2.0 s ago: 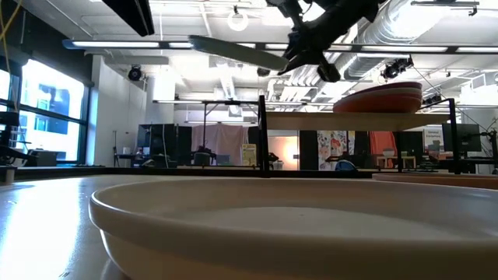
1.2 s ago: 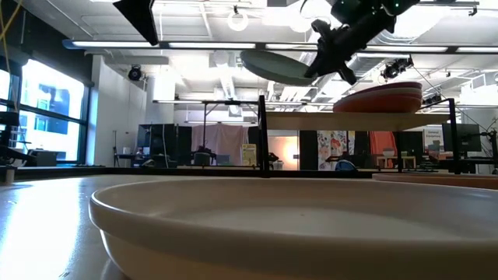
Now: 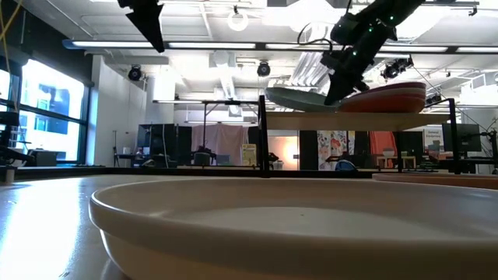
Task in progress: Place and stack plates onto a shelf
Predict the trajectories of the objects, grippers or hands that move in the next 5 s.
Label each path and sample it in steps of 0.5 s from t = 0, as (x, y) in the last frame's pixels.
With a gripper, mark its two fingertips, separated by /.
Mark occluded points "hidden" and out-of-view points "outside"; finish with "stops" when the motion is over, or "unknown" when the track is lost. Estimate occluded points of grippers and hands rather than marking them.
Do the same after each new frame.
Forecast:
orange plate: (445, 185) (445, 185) (445, 185) (445, 185) (445, 185) (445, 185) (445, 185) (445, 185) (445, 185) (446, 185) (428, 152)
robot's left gripper: (162, 50)/(163, 52) (162, 51)/(163, 54) (163, 51)/(163, 54) (163, 51)/(163, 54) (156, 57)/(158, 56) (147, 59)/(151, 57) (137, 60)/(141, 59) stops
robot's right gripper: (327, 106)/(327, 106) (331, 108)/(331, 108) (330, 108)/(330, 108) (326, 105)/(330, 106) (330, 71)/(334, 75) (383, 64)/(385, 71) (442, 101)/(442, 108) (451, 148)/(451, 152) (462, 173)/(460, 176) (472, 201)/(471, 200) (461, 169)/(461, 169)

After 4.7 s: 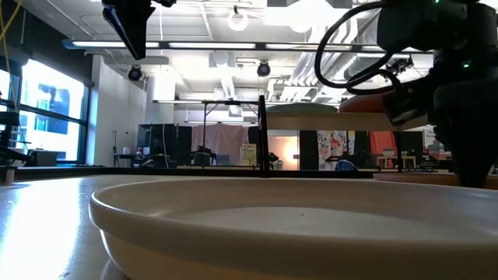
orange plate: (446, 185) (415, 130) (385, 75) (352, 70) (318, 78) (303, 87) (302, 97) (303, 104) stops
robot's right gripper: (471, 197)/(470, 197) (448, 138)/(448, 138) (393, 44)/(393, 44) outside (320, 55)/(320, 55) (313, 80)/(313, 80) (313, 98)/(313, 98) (316, 103)/(316, 103) (318, 104)/(317, 103) (317, 89)/(315, 88) (312, 90)/(311, 89)

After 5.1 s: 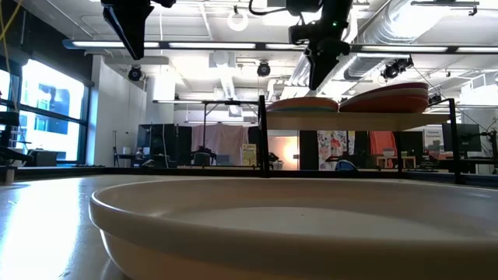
robot's left gripper: (138, 60)/(141, 59) (138, 60)/(141, 59) (137, 60)/(140, 59) (138, 60)/(140, 59) (138, 60)/(141, 59) (138, 60)/(141, 59) (138, 60)/(141, 59) (138, 60)/(141, 59) (125, 63)/(127, 60) (53, 97)/(48, 95) outside
robot's right gripper: (312, 90)/(311, 90) (311, 98)/(310, 98) (314, 101)/(313, 101) (316, 101)/(315, 101) (319, 102)/(318, 102) (320, 102)/(320, 102) (322, 101)/(320, 101) (322, 99)/(320, 98) (325, 79)/(323, 78) (308, 32)/(307, 35) (312, 35)/(311, 38)

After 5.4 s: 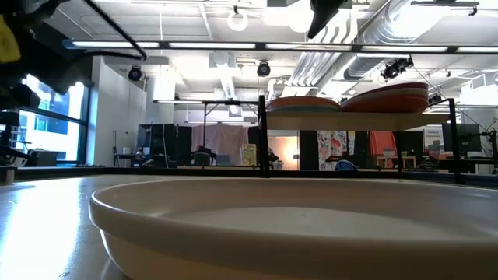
beige plate: hidden hidden hidden hidden hidden hidden (48, 153) (118, 114) (188, 75) (218, 69) (222, 89)
robot's left gripper: outside outside outside outside outside outside (39, 140)/(39, 140) (147, 93)/(147, 93) (183, 72)/(183, 72) (183, 76)/(184, 76) (187, 96)/(187, 96)
robot's right gripper: (311, 35)/(310, 38) (310, 35)/(309, 38) (310, 34)/(309, 38) (309, 34)/(308, 37) (309, 34)/(308, 38) (308, 34)/(308, 38) (310, 28)/(311, 34) (310, 25)/(312, 32) (302, 24)/(303, 29) (292, 36)/(294, 42) (277, 63)/(284, 68)

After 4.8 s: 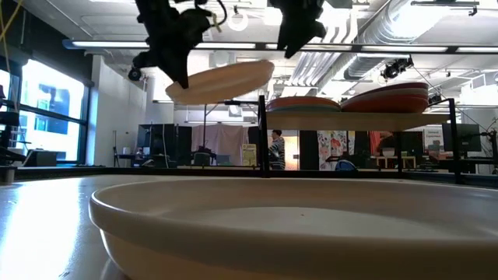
beige plate: (220, 83) (225, 95) (233, 94) (240, 94) (245, 94) (272, 97) (290, 84) (296, 72) (303, 86) (303, 91) (302, 97)
robot's left gripper: (184, 88)/(184, 88) (190, 98)/(190, 98) (194, 96)/(194, 96) (201, 94)/(202, 93) (200, 94)/(205, 90) (203, 80)/(210, 73) (198, 55)/(204, 46) stops
robot's right gripper: (280, 52)/(286, 58) (272, 72)/(278, 77) (272, 79)/(277, 81) (278, 83)/(278, 83) (278, 83)/(278, 83) (290, 84)/(290, 84) (309, 73)/(309, 73) (320, 72)/(320, 72) (328, 83)/(328, 83) (324, 96)/(324, 96) (322, 98)/(323, 98)

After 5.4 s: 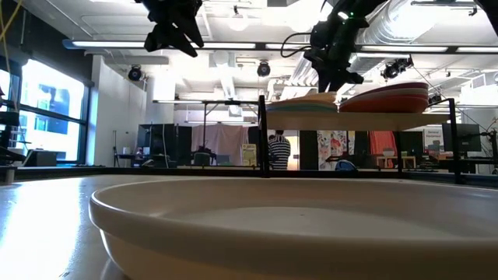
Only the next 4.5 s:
robot's left gripper: (196, 56)/(202, 48) (196, 56)/(202, 48) (196, 56)/(202, 48) (196, 56)/(202, 48) (196, 56)/(202, 48) (196, 56)/(202, 48) (179, 62)/(183, 54) (170, 57)/(173, 47) (113, 55)/(111, 44) (67, 31)/(58, 14)
robot's right gripper: (320, 96)/(325, 99) (332, 97)/(337, 100) (332, 94)/(338, 97) (330, 93)/(336, 96) (328, 92)/(333, 94) (325, 90)/(331, 93) (327, 79)/(333, 83) (340, 45)/(343, 54) (354, 4)/(361, 17) (376, 25)/(385, 39)

